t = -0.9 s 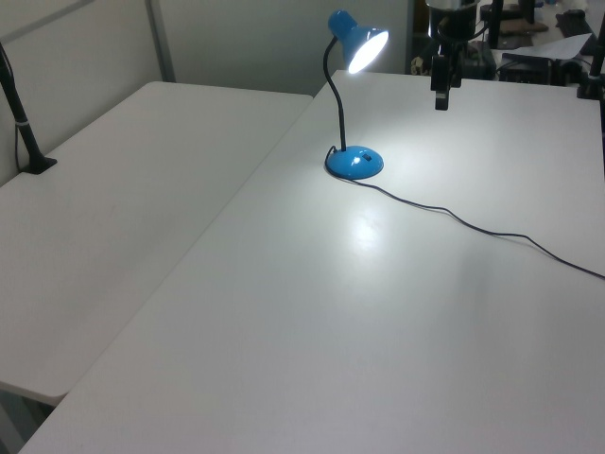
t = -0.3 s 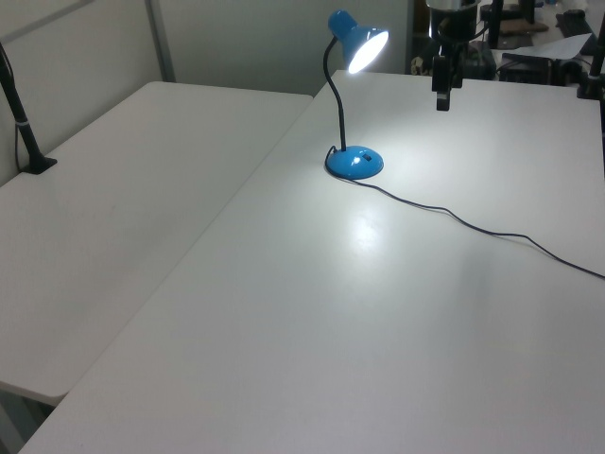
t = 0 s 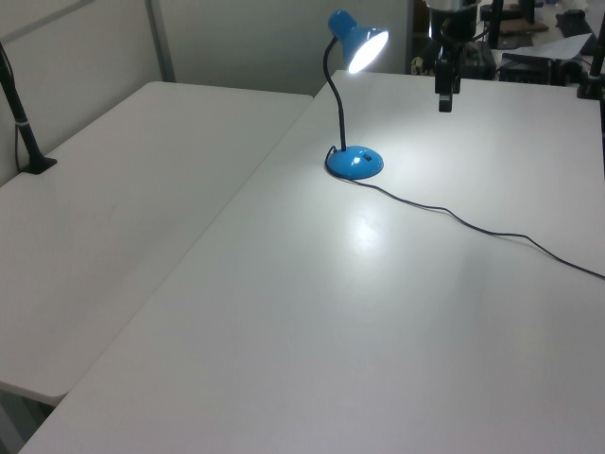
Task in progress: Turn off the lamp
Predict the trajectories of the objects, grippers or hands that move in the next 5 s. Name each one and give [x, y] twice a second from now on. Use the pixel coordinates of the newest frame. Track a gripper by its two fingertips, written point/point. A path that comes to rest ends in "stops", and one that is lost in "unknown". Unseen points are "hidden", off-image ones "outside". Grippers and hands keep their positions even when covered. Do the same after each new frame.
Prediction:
gripper: [454, 91]/[445, 110] [449, 106]/[449, 106] [434, 108]/[433, 108] [407, 120]/[406, 120] [387, 136]/[387, 137] [373, 149]/[372, 149] [371, 156]/[371, 156] [372, 158]/[372, 158] [373, 159]/[372, 160] [379, 162]/[379, 162] [398, 148]/[397, 149]

